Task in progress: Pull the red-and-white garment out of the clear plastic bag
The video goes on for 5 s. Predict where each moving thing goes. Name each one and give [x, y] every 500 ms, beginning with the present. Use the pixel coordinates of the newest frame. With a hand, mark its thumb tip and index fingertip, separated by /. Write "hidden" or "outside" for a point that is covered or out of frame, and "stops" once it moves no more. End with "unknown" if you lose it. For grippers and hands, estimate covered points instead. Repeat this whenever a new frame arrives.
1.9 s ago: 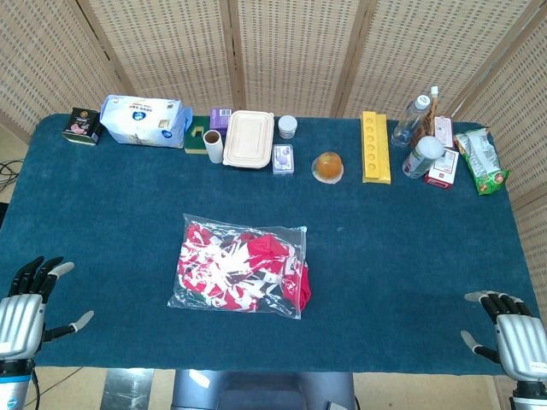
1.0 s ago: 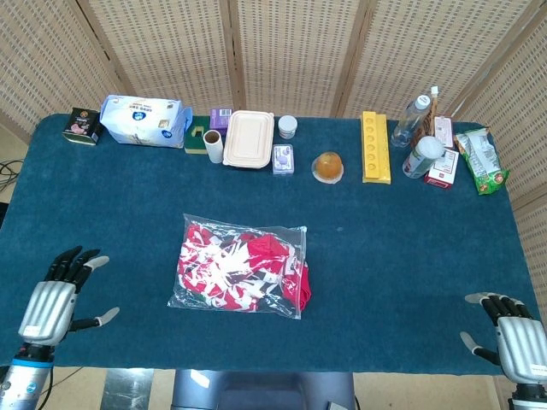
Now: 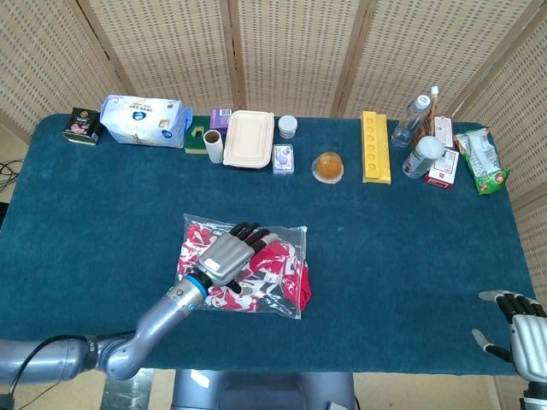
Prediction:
clear plastic bag: [239, 266] [239, 266] [240, 265] [249, 269] [270, 247] [289, 255] [299, 256] [302, 257] stops
red-and-white garment: [244, 269] [244, 269] [245, 268] [255, 270] [279, 249] [296, 258] [306, 259] stops
left robot hand: [250, 291]/[277, 236] [261, 287]/[281, 235] [266, 279]/[280, 238] [275, 271]/[286, 238] [282, 252]/[295, 217] [295, 265]/[310, 228] [303, 266]/[318, 229] [306, 269]/[322, 233] [309, 271]/[326, 236] stops
right robot hand: [473, 331]/[480, 295] [476, 331]/[482, 295] [476, 329]/[482, 294] [473, 326]/[479, 291] [455, 307]/[460, 270] [398, 302]/[394, 263] [374, 305]/[365, 264] [361, 303]/[348, 258] [353, 302]/[339, 258] [353, 298]/[337, 261] [353, 294]/[338, 264]

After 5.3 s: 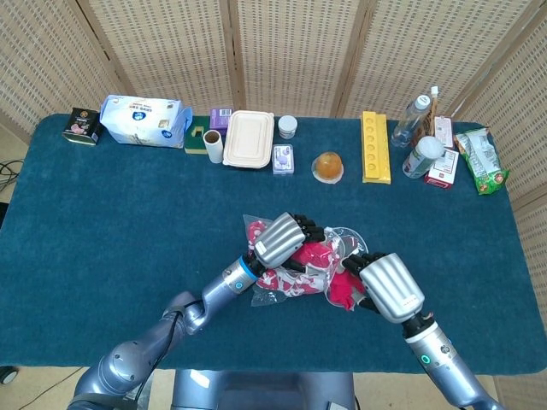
clear plastic bag: [303, 261] [303, 262] [300, 265] [300, 268] [302, 269] [303, 269] [304, 269] [304, 270] [300, 268] [284, 263] [229, 251]
red-and-white garment: [306, 263] [305, 264] [302, 266] [302, 269] [303, 269] [304, 269] [306, 269] [308, 268] [305, 266] [296, 264] [286, 261]
left robot hand: [311, 272]/[328, 237] [311, 273]/[327, 238] [302, 277]/[328, 233] [278, 272]/[310, 223] [244, 251]/[264, 217] [240, 242]/[255, 215] [250, 240]/[260, 219] [254, 239]/[263, 221] [248, 237]/[256, 220] [226, 234]/[232, 220] [154, 232]/[157, 219]
right robot hand: [352, 292]/[341, 266] [354, 284]/[342, 259] [356, 283]/[344, 258] [362, 282]/[350, 257] [369, 281]/[358, 258] [373, 281]/[362, 257] [375, 280]/[365, 256] [377, 280]/[368, 257] [381, 282]/[370, 258] [385, 284]/[372, 259] [403, 277]/[393, 250]

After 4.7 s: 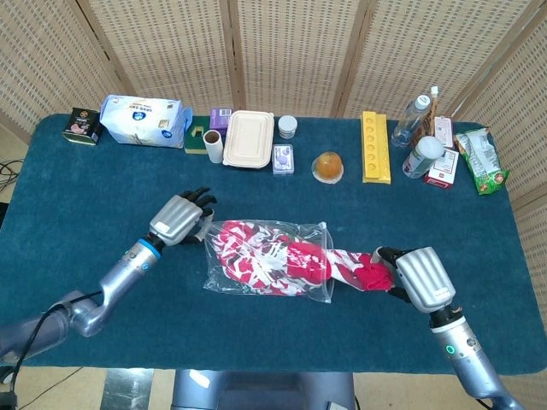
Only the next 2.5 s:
clear plastic bag: [268, 260] [203, 246] [145, 214] [176, 219] [181, 221] [180, 222]
red-and-white garment: [288, 261] [285, 261] [302, 240] [300, 244] stops
left robot hand: [205, 233]/[210, 219] [120, 231]/[122, 219] [62, 229]/[60, 218] [118, 256]/[115, 202] [104, 275]/[93, 214] [88, 285]/[72, 224]
right robot hand: [387, 284]/[375, 258] [414, 272]/[405, 245] [456, 260]/[451, 233] [434, 272]/[429, 235] [432, 289]/[431, 237] [433, 300]/[435, 239]

